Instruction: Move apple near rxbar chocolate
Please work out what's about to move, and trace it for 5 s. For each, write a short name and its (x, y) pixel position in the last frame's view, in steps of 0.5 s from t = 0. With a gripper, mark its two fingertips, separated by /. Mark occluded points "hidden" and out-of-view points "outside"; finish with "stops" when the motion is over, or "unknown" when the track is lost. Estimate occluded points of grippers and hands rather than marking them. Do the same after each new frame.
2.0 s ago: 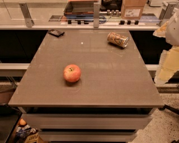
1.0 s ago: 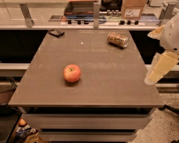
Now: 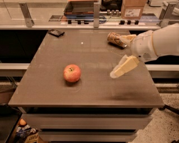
robot gripper: (112, 76)/(119, 37) (98, 78)/(107, 41) (84, 80)/(93, 43) (81, 82)/(91, 46) (77, 85)/(87, 50) (73, 86)/(84, 52) (69, 87)/(80, 54) (67, 84)/(76, 59) (66, 80)/(72, 63) (65, 80)/(72, 63) (64, 80)/(70, 63)

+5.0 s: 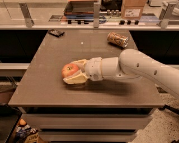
red apple: (70, 72) (74, 64) (79, 51) (81, 37) (79, 28) (75, 28) (71, 28) (69, 30) (66, 32) (65, 33) (64, 34)
robot gripper: (64, 80)/(70, 63) (67, 71)/(74, 56) (72, 56)/(80, 43) (73, 42)/(83, 30) (72, 32)/(82, 22) (68, 31)/(78, 22) (64, 32)/(73, 23) (62, 34)/(71, 25) (60, 35)/(69, 28) (59, 36)/(68, 28) (58, 37)/(67, 29)

